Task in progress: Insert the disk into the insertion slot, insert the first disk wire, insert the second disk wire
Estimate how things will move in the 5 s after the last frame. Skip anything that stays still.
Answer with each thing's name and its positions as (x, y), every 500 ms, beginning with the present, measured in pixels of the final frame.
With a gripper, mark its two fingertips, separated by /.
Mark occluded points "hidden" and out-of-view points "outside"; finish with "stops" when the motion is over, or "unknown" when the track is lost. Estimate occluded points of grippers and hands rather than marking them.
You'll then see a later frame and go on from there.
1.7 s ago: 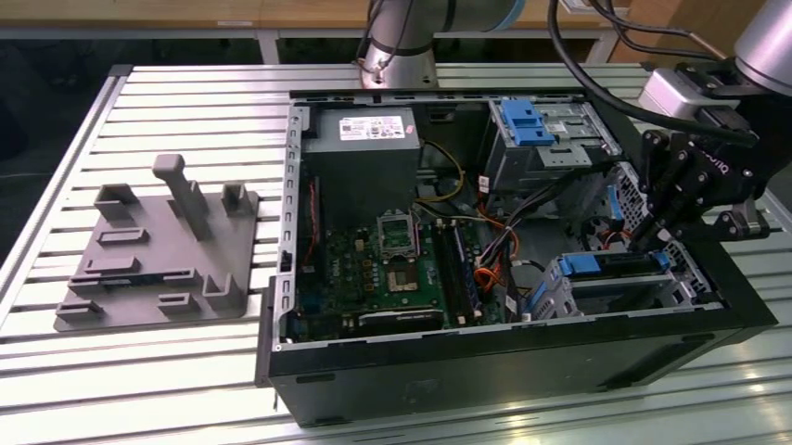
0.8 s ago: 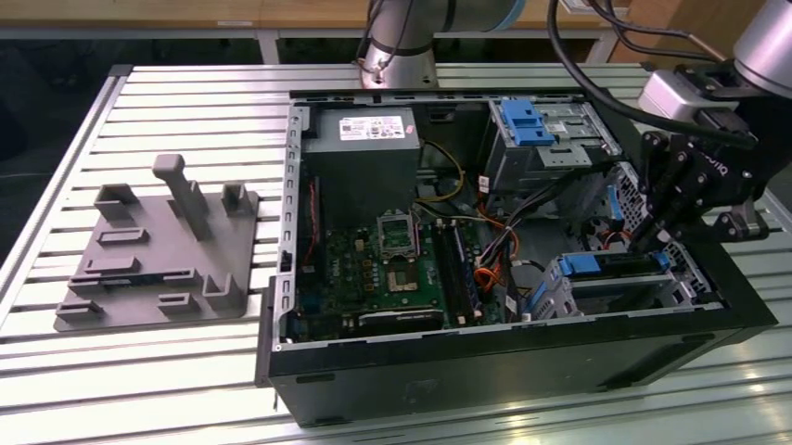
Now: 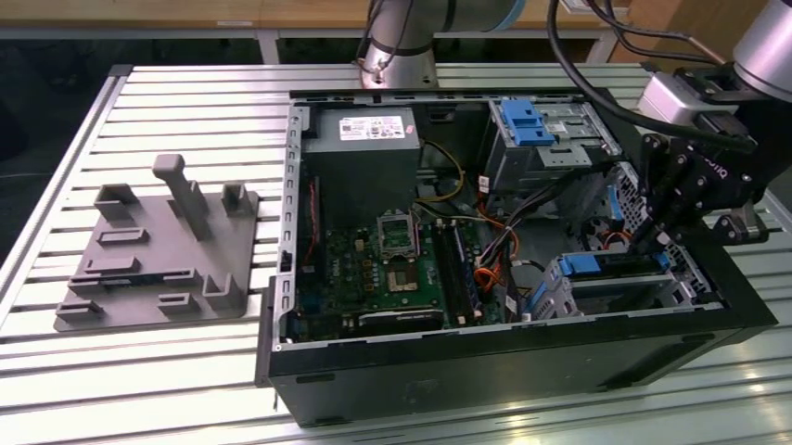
gripper: (641, 247)/(645, 252) (640, 248)/(644, 253) (639, 248)/(643, 254) (639, 249)/(642, 255) (638, 250)/(642, 256) (637, 251)/(641, 256) (637, 252)/(640, 257) (636, 253)/(640, 258) (635, 254)/(639, 259) (634, 248)/(643, 261) (637, 231)/(656, 259)

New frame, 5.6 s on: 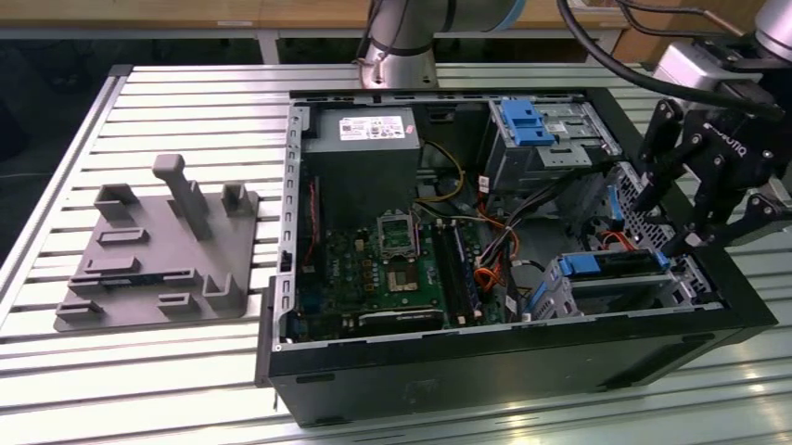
gripper: (641, 214)/(671, 255) (642, 212)/(672, 252) (642, 211)/(672, 252) (642, 211)/(672, 251) (642, 211)/(671, 251) (641, 210)/(671, 251) (640, 209)/(670, 249) (632, 197)/(661, 234) (628, 195)/(657, 229) (625, 196)/(656, 227) (621, 191)/(654, 219)

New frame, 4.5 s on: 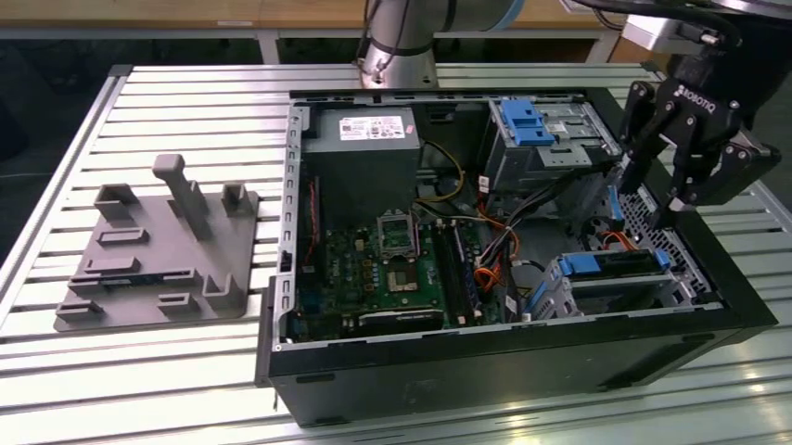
gripper: (625, 196)/(656, 227) (621, 191)/(654, 219) (622, 192)/(657, 217) (617, 191)/(651, 214) (608, 196)/(643, 218) (603, 202)/(631, 220) (605, 204)/(628, 220) (603, 206)/(626, 221) (603, 208)/(623, 222) (606, 213)/(619, 222) (606, 216)/(619, 225)

